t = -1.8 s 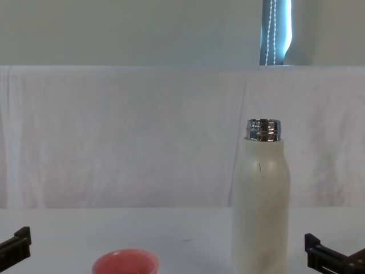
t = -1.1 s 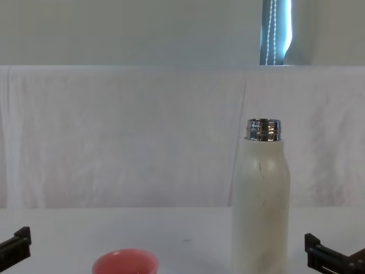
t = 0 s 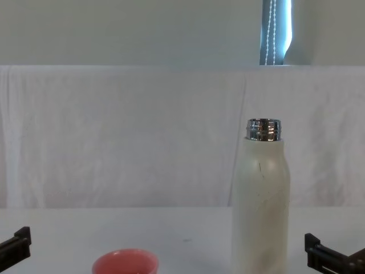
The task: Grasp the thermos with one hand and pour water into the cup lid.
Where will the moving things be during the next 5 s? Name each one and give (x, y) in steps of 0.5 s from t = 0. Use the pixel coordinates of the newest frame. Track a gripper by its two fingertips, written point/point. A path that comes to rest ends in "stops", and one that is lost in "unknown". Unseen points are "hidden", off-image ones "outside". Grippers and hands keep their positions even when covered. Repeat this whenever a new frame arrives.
robot's right gripper: (307, 229)/outside (281, 224)/(338, 219) (266, 221)/(321, 215) (252, 216)/(305, 210) (237, 208)/(289, 201) (233, 205)/(285, 198) (232, 209)/(282, 202) (239, 211)/(287, 205) (238, 204)/(286, 199) (231, 203)/(278, 198) (231, 202)/(277, 196)

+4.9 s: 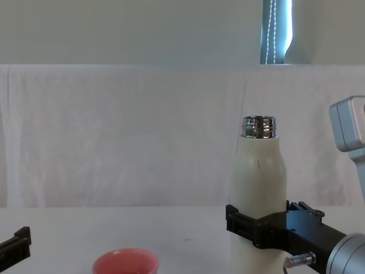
white thermos: (258, 201) (242, 200) (226, 198) (219, 197) (227, 197) (233, 196) (238, 195) (239, 199) (235, 208) (233, 207) (230, 206)
robot's right gripper: (230, 203)/(276, 197) (214, 189)/(262, 169) (193, 204)/(236, 165) (195, 219)/(229, 170) (204, 224)/(231, 173) (213, 219)/(235, 167) (218, 221)/(235, 167) (223, 228)/(234, 173) (220, 236)/(227, 181) (218, 237)/(223, 181) (217, 234)/(220, 179)

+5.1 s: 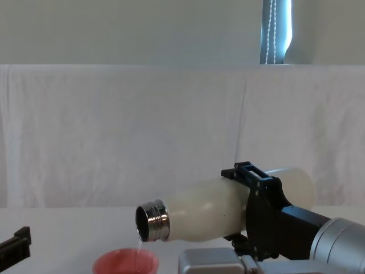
white thermos: (230, 205) (229, 205) (226, 204) (226, 202) (229, 202) (232, 202) (238, 201) (244, 203) (247, 201) (259, 198) (267, 188)
robot's right gripper: (217, 234)/(220, 178) (215, 233)/(218, 178) (214, 233)/(216, 177) (214, 231)/(215, 175) (215, 229)/(216, 173) (217, 231)/(218, 176) (221, 230)/(232, 175) (225, 229)/(245, 176) (224, 221)/(254, 171) (228, 209)/(269, 171) (233, 185)/(280, 164)

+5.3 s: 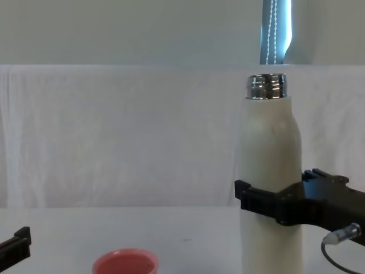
white thermos: (271, 182) (272, 185) (273, 189) (269, 194) (266, 197) (264, 200) (264, 204) (264, 205) (266, 205) (268, 205) (270, 206)
robot's right gripper: (237, 178)/(284, 167) (240, 183)/(286, 177) (242, 185)/(288, 178) (239, 195)/(285, 187) (235, 198)/(280, 190) (235, 202)/(279, 196) (235, 208)/(279, 201) (235, 210)/(279, 204) (236, 211)/(282, 205) (238, 210)/(284, 204) (243, 213)/(289, 207)

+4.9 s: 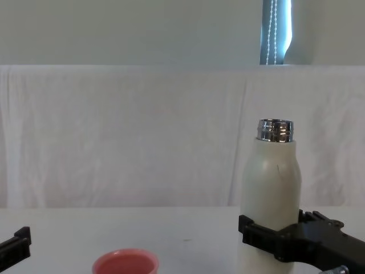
robot's right gripper: (243, 213)/(289, 207) (244, 215)/(291, 208) (248, 221)/(297, 213) (268, 226)/(319, 218) (294, 235)/(349, 223) (326, 243)/outside (339, 244)/outside (340, 244)/outside (332, 246)/outside (318, 244)/outside (314, 243)/outside

